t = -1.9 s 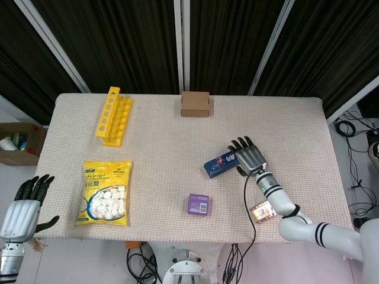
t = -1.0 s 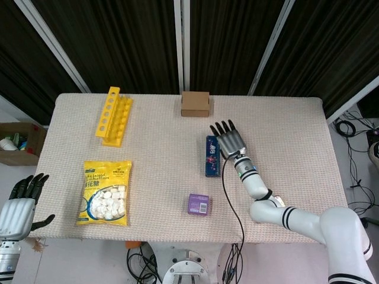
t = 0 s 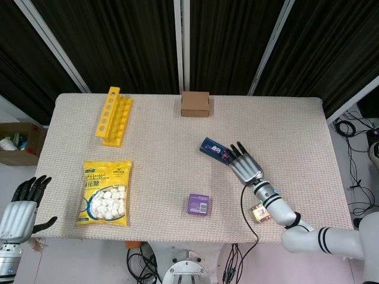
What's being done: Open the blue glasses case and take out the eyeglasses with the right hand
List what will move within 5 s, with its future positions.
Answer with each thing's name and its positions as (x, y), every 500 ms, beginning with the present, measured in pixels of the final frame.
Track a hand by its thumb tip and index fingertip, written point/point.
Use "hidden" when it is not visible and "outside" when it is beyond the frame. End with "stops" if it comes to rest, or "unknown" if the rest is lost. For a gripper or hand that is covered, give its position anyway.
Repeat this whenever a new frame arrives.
blue glasses case: (219, 153) (221, 152) (221, 152) (221, 152) (221, 154) (221, 157) (221, 152) (221, 153) (220, 159) (225, 162) (239, 164)
right robot hand: (230, 162)/(223, 156) (238, 153)/(229, 137) (229, 162)/(221, 141) (229, 160)/(221, 143) (228, 160)/(220, 145) (230, 153)/(223, 141) (236, 167)/(225, 150) (244, 172)/(236, 162) (220, 176)/(210, 166) (211, 173)/(201, 161) (230, 161)/(222, 148)

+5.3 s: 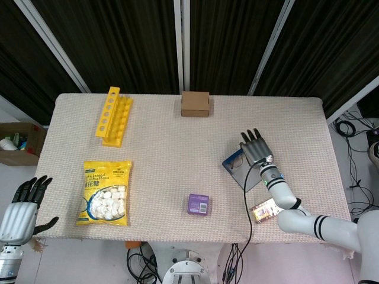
blue glasses case: (246, 167) (246, 167) (246, 167) (244, 168) (236, 167) (219, 160) (214, 156) stops
thin-framed eyeglasses: (242, 159) (242, 159) (242, 159) (241, 159) (234, 158) (216, 151) (213, 151) (220, 164) (223, 167) stops
right robot hand: (246, 156)/(240, 144) (243, 156)/(236, 142) (242, 155)/(236, 142) (240, 155)/(235, 142) (233, 155)/(228, 141) (216, 151)/(211, 136) (211, 149)/(206, 134) (210, 150)/(202, 127) (214, 156)/(206, 135) (223, 169)/(217, 156) (220, 168)/(215, 157)

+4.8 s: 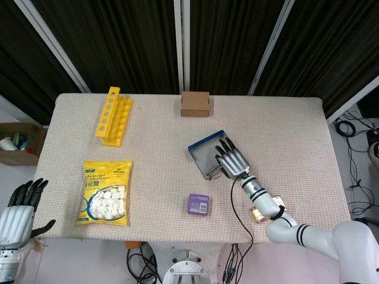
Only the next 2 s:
thin-framed eyeglasses: (223, 167) (218, 168) (199, 175) (178, 180) (177, 180)
right robot hand: (221, 168)/(216, 157) (219, 167)/(214, 157) (198, 173)/(193, 163) (185, 175)/(176, 159) (195, 170)/(181, 147)

